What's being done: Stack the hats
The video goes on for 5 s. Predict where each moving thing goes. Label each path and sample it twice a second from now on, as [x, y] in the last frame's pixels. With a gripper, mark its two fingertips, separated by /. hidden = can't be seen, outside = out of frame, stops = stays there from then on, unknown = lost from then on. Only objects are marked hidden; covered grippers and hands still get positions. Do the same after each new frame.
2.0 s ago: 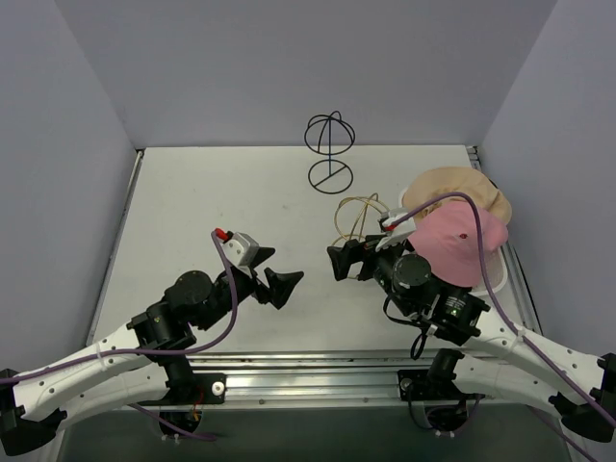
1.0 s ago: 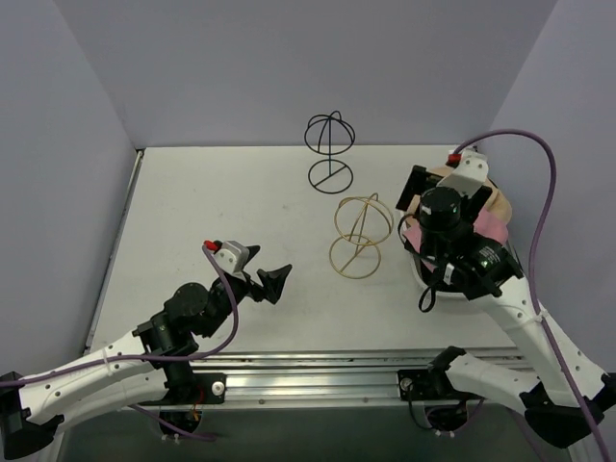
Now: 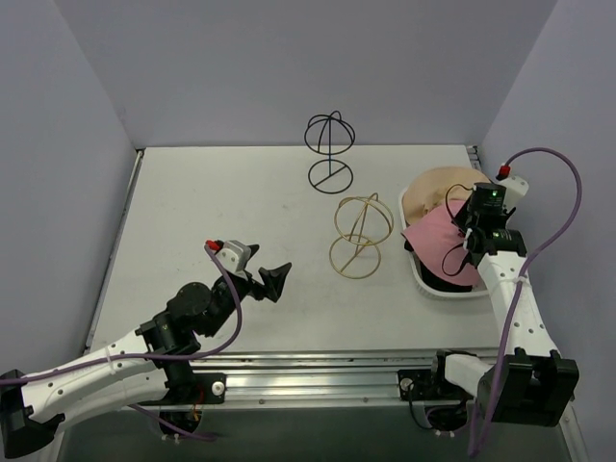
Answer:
pink bucket hat: [453, 243] [461, 229] [470, 215] [473, 186] [447, 146] [391, 113] [349, 109] [337, 95] [322, 97] [329, 134] [330, 139]
robot's right gripper: [468, 218]/[478, 225] [487, 210]/[487, 210] [506, 189]/[506, 189] [517, 160]/[517, 160] [475, 110]/[475, 110] [420, 76]/[420, 76] [362, 80]/[362, 80] [340, 66]/[340, 66] [335, 61]/[335, 61] [341, 105]/[341, 105] [339, 114]/[340, 114]

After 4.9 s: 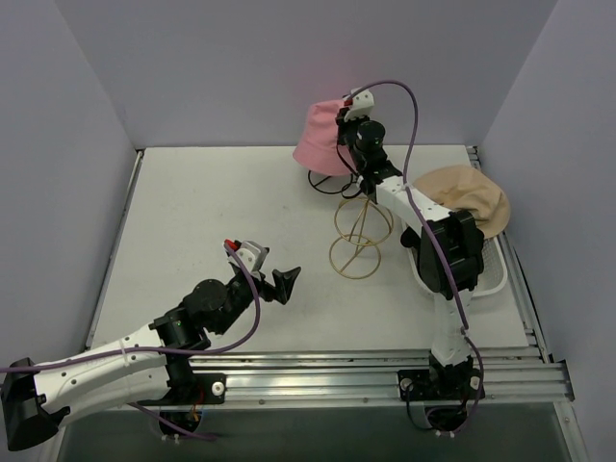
robot's left gripper: [269, 247]/[300, 266] [270, 247]/[300, 266] [263, 222]/[296, 230] [267, 173]/[293, 170] [284, 151]/[305, 148] [283, 159]/[302, 153] [290, 150]/[299, 146] [295, 158]/[295, 158] [293, 160]/[294, 160] [291, 164]/[295, 161] [268, 169]/[284, 157]
robot's right gripper: [340, 113]/[340, 113] [335, 117]/[344, 114] [332, 107]/[343, 104] [359, 105]/[370, 105] [372, 147]/[383, 147] [384, 147]/[395, 147] [386, 166]/[397, 166] [387, 168]/[398, 168] [387, 168]/[398, 168] [389, 169]/[400, 168] [402, 168]/[414, 170]

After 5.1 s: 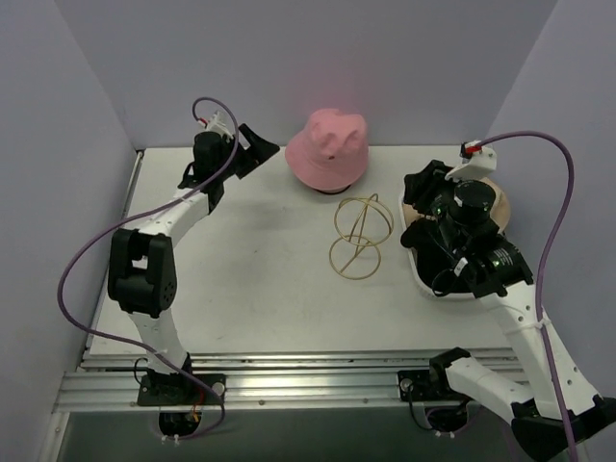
black baseball cap: [445, 253] [445, 253] [445, 253] [442, 253] [445, 237] [436, 212] [408, 206] [369, 224] [371, 229] stops
robot's left gripper: [260, 159]/[278, 146] [288, 203]/[317, 207] [274, 252]/[302, 262] [273, 246]/[302, 256] [269, 243]/[298, 253] [268, 242]/[297, 252] [267, 242]/[297, 252] [267, 242]/[297, 252] [273, 242]/[302, 252] [294, 220]/[322, 227] [303, 210]/[329, 214]
robot's right gripper: [409, 175]/[421, 178] [441, 199]/[457, 206] [447, 223]/[464, 233] [447, 230]/[454, 234] [464, 203]/[466, 204] [446, 177]/[448, 178] [413, 173]/[415, 174] [365, 193]/[369, 193] [359, 194]/[370, 194] [384, 179]/[393, 180] [377, 185]/[385, 187]

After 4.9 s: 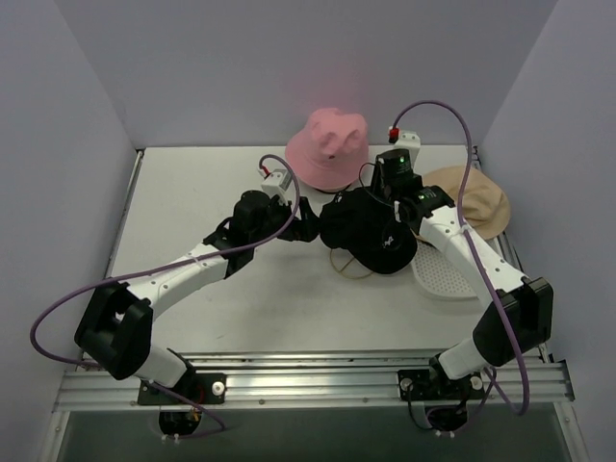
black baseball cap: [369, 229] [365, 235] [336, 244] [331, 244] [329, 242] [328, 242] [333, 242] stops
robot's left gripper: [298, 218]/[324, 223] [311, 201]/[337, 205] [302, 193]/[328, 194] [285, 176]/[312, 180] [285, 204]/[310, 205] [288, 205]/[312, 206] [298, 194]/[322, 199] [317, 198]/[342, 206] [333, 205]/[340, 208] [331, 205]/[350, 214] [320, 194]/[349, 206]
robot's right gripper: [377, 186]/[386, 187] [376, 190]/[383, 193] [372, 219]/[378, 221] [374, 226]/[381, 228] [371, 228]/[378, 230] [370, 229]/[377, 231] [391, 220]/[399, 223] [402, 217]/[410, 220] [408, 219]/[416, 221] [405, 219]/[414, 222] [373, 216]/[381, 218]

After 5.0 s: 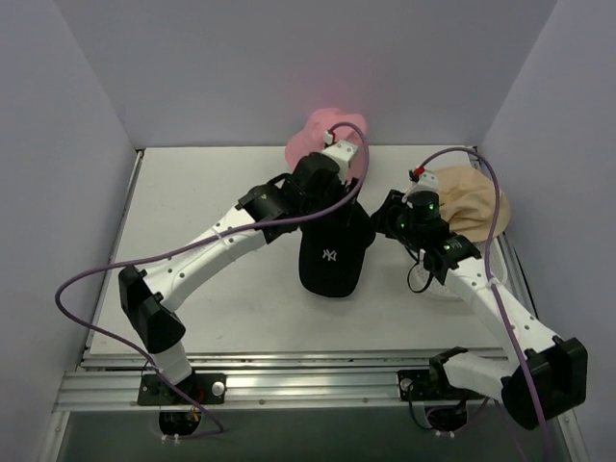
beige bucket hat: [457, 204] [457, 204] [455, 205] [453, 205] [453, 205] [455, 197] [451, 185] [446, 195] [430, 196] [417, 179] [388, 135]
robot's left gripper: [323, 196]/[352, 208] [293, 200]/[324, 210] [269, 236]/[299, 245] [265, 255]/[295, 266] [258, 248]/[289, 258] [256, 247]/[288, 257] [269, 182]/[301, 196] [316, 185]/[343, 202] [346, 167]/[369, 185] [364, 157]/[380, 170] [352, 128]/[352, 128]
robot's right gripper: [375, 216]/[383, 218] [374, 214]/[382, 216] [452, 190]/[464, 197] [463, 195]/[476, 205] [465, 191]/[473, 197] [471, 192]/[471, 192] [480, 156]/[480, 156] [471, 161]/[471, 161] [455, 158]/[455, 158] [447, 141]/[447, 141] [429, 107]/[429, 107]

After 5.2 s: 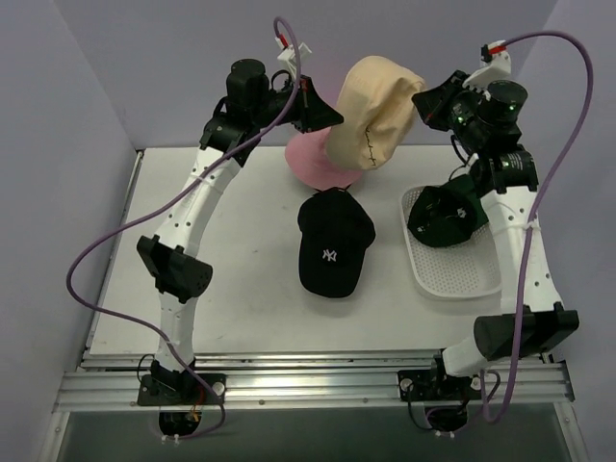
beige bucket hat: [373, 113] [362, 115] [339, 126] [334, 131] [330, 136] [326, 141] [322, 143] [320, 145] stops
robot's left gripper: [342, 116]/[342, 116] [324, 112]/[324, 112] [308, 121]/[308, 121] [294, 124]/[294, 124] [294, 127]/[294, 127] [284, 133]/[284, 133] [282, 137]/[282, 137] [280, 143]/[280, 143] stops
robot's right gripper: [414, 95]/[414, 95] [380, 81]/[380, 81] [358, 92]/[358, 92] [343, 96]/[358, 96] [367, 110]/[381, 113] [379, 100]/[393, 104] [368, 125]/[378, 131] [362, 126]/[370, 131] [353, 128]/[359, 131] [358, 122]/[358, 122] [355, 129]/[355, 129]

